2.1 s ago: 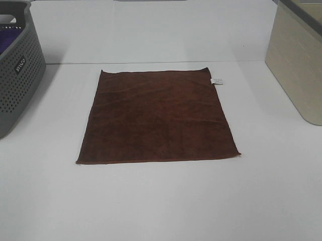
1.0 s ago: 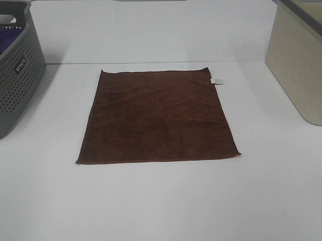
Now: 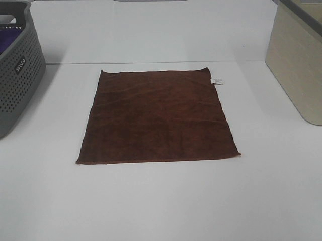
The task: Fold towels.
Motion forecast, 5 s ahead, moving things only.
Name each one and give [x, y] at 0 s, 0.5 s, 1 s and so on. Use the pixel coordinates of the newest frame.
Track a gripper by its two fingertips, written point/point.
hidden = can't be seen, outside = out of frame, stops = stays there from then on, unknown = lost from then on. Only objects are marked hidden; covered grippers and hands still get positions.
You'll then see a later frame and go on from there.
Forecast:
left gripper: outside outside outside outside outside outside [54, 141]/[24, 163] [76, 132]/[52, 153] [87, 131]/[66, 150] [100, 130]/[83, 150] [112, 139]/[97, 152]
right gripper: outside outside outside outside outside outside [264, 118]/[297, 126] [233, 127]/[260, 137] [234, 128]/[255, 141] [224, 130]/[244, 144] [209, 138]/[223, 145]

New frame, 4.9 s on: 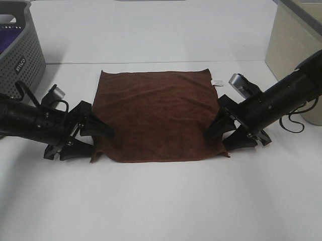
brown towel: [157, 117] [158, 117] [158, 131] [157, 136] [158, 119] [157, 116] [157, 112] stops
left gripper: [113, 134]/[96, 151] [108, 153]/[103, 157] [99, 171]/[95, 174] [93, 168]/[89, 172] [97, 115]/[93, 118] [104, 106]/[100, 110] [110, 97]/[103, 101] [110, 84]/[89, 94] [108, 99]/[82, 109] [111, 105]/[103, 109] [126, 101]/[122, 104]
right gripper: [206, 136]/[223, 145] [219, 143]/[223, 145] [226, 163]/[229, 165] [226, 159]/[230, 161] [215, 101]/[219, 103] [208, 96]/[212, 98] [201, 91]/[208, 95] [199, 89]/[221, 99] [202, 94]/[228, 104] [204, 94]/[230, 104] [205, 93]/[231, 103]

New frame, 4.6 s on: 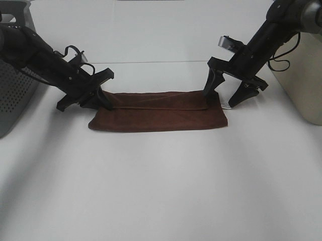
left gripper: [112, 106]/[108, 108] [130, 100]/[126, 103] [148, 94]/[144, 97] [155, 84]/[149, 89] [141, 63]/[128, 73] [127, 42]/[108, 58] [121, 46]/[101, 61] [121, 49]/[100, 63] [120, 51]/[98, 63] outside outside
right gripper: [205, 94]/[230, 104] [206, 92]/[231, 102] [206, 90]/[232, 100] [198, 84]/[224, 94] [173, 67]/[196, 82] [148, 50]/[168, 70] [149, 70]/[168, 89] [169, 74]/[190, 89] [197, 73]/[219, 83] [242, 93]/[255, 99] [287, 112]/[291, 116]

